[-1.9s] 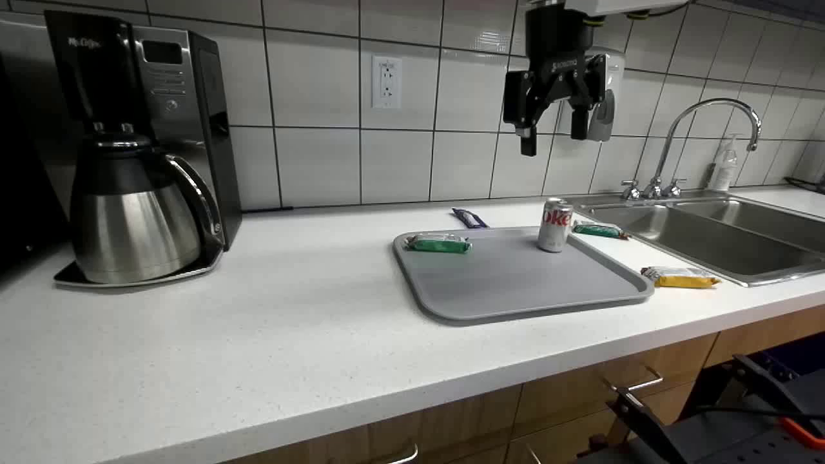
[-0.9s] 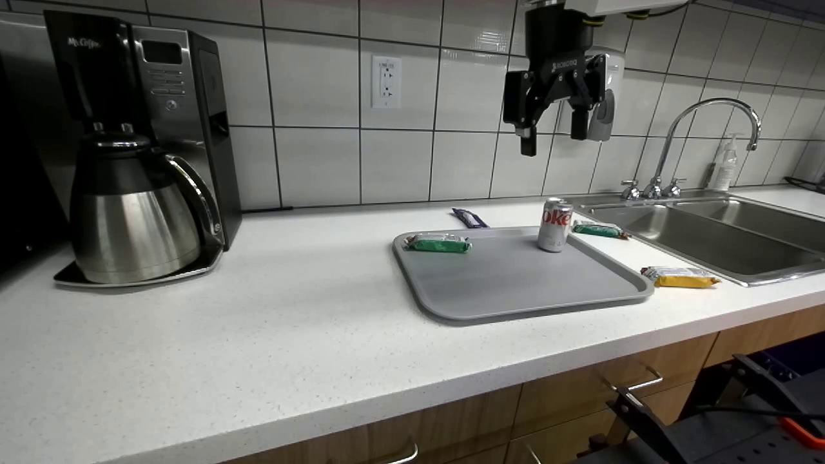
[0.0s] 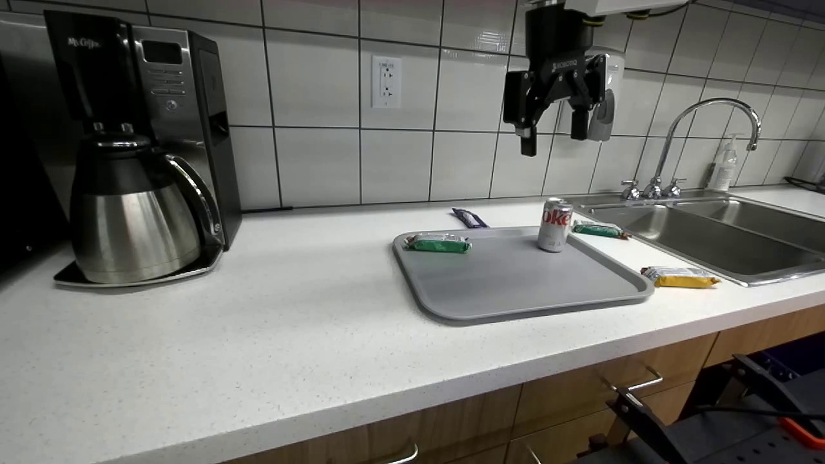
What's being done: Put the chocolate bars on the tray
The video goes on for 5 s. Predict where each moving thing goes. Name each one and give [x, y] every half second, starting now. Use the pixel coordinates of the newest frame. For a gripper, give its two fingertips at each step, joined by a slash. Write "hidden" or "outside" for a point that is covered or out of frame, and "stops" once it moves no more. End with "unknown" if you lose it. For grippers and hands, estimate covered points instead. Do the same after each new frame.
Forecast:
gripper: [574, 138]/[531, 154] [566, 153]/[523, 168] [541, 182]/[500, 194] [531, 197]/[491, 205] [520, 195]/[482, 201] [504, 194]/[468, 198] [494, 198]/[460, 200] [494, 211]/[461, 213] [492, 216]/[459, 218] [491, 218]/[458, 220] [481, 220]/[466, 221]

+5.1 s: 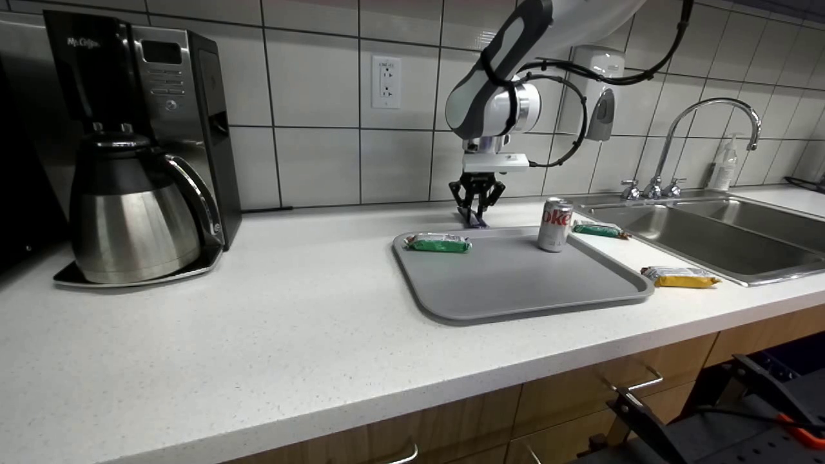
purple chocolate bar: [472, 218] [472, 214] [471, 206] [469, 199] [467, 202] [465, 221] [467, 244] [467, 258] [470, 267] [468, 275] [468, 275]
gripper: [478, 221]/[468, 221] [477, 218]/[468, 218] [474, 200]/[465, 200] [474, 191]/[465, 192] [468, 200]/[458, 201] [467, 219]/[457, 222] [468, 242]/[458, 245] [468, 255]/[458, 259] [474, 257]/[459, 265] [486, 243]/[451, 259] [503, 218]/[465, 232]

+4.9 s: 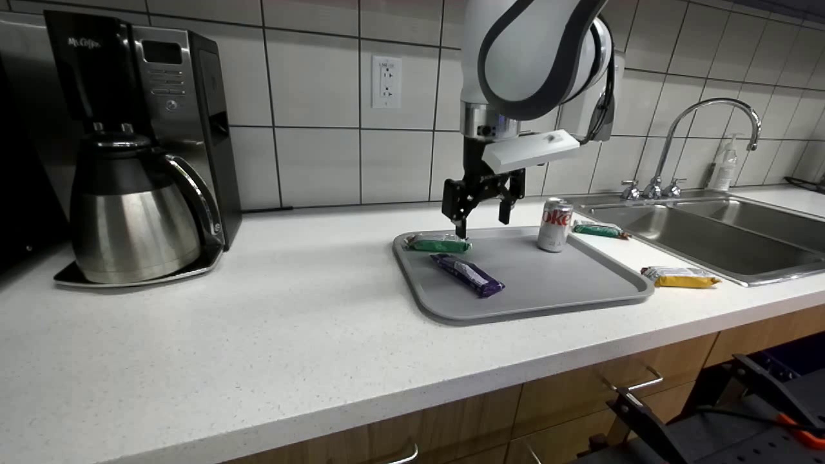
gripper: [500, 222]/[462, 237] [523, 194]/[484, 206] [550, 179]/[507, 186] [581, 176]/[535, 179] [613, 176]/[565, 175] [631, 180]/[582, 177] [631, 187]/[583, 182] [631, 186]/[583, 182] [631, 186]/[583, 182] [630, 188]/[582, 183] [627, 196]/[584, 186]

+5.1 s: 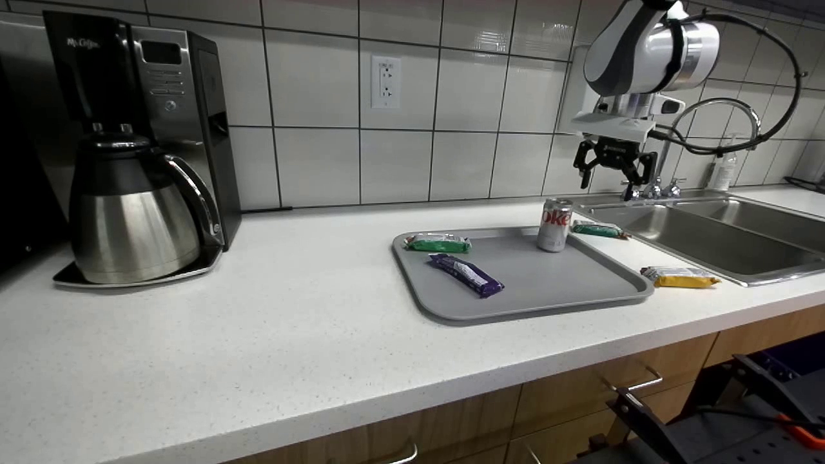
green chocolate bar: [599, 229] [599, 229] [599, 229] [599, 229] [599, 229] [599, 229] [597, 229] [596, 222] [597, 208] [592, 194] [574, 186]
gripper: [627, 199]/[585, 189] [619, 210]/[585, 198] [608, 217]/[581, 204] [608, 228]/[585, 216] [609, 235]/[590, 222] [609, 235]/[590, 222] [603, 234]/[593, 227] [601, 229]/[593, 223] [603, 212]/[593, 206] [602, 196]/[589, 191] [585, 190]/[571, 185]

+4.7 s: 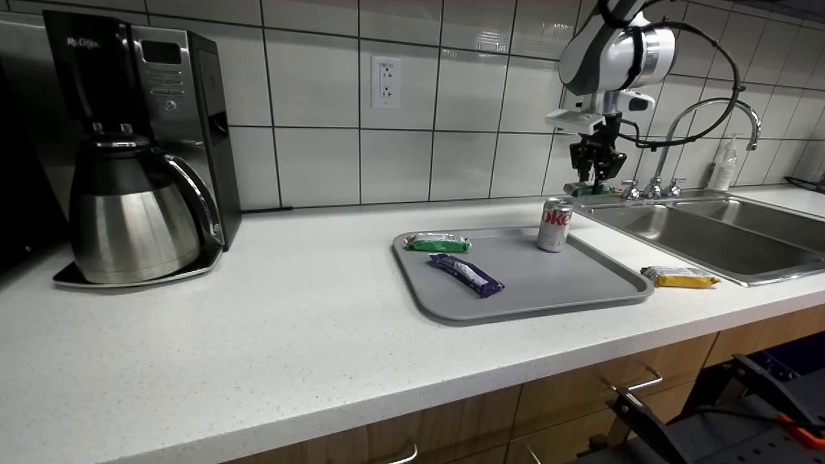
green chocolate bar: [588, 189] [568, 184] [547, 183] [529, 193] [519, 208] [516, 225] [513, 242] [513, 251] stops
gripper: [598, 194]/[584, 189] [577, 188]/[562, 183] [555, 185]/[539, 181] [537, 196]/[520, 192] [527, 211]/[510, 207] [527, 226]/[508, 222] [526, 243]/[506, 239] [529, 250]/[505, 245] [543, 234]/[499, 227] [557, 202]/[512, 195] [593, 188]/[544, 182]

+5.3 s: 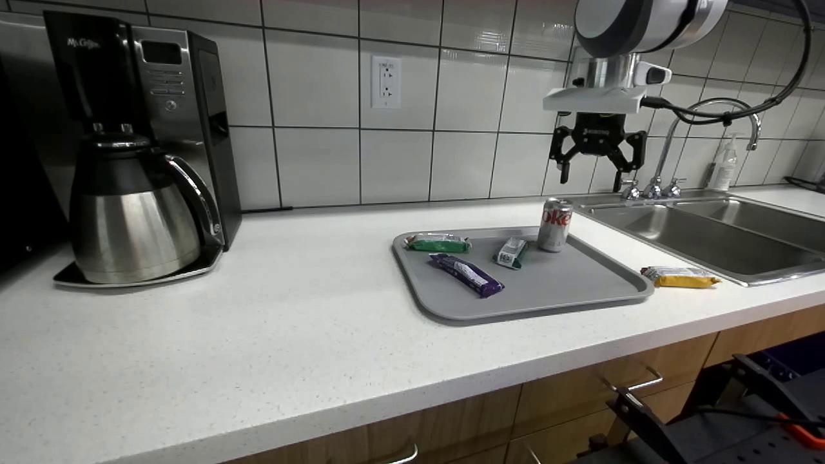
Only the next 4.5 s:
gripper: [615, 190]/[566, 183] [656, 199]/[605, 190] [687, 212]/[637, 201] [693, 233]/[645, 219] [709, 243]/[662, 226] [720, 260]/[673, 242] [718, 277]/[672, 257] [710, 281]/[665, 261] [699, 282]/[663, 266] [689, 280]/[669, 271]

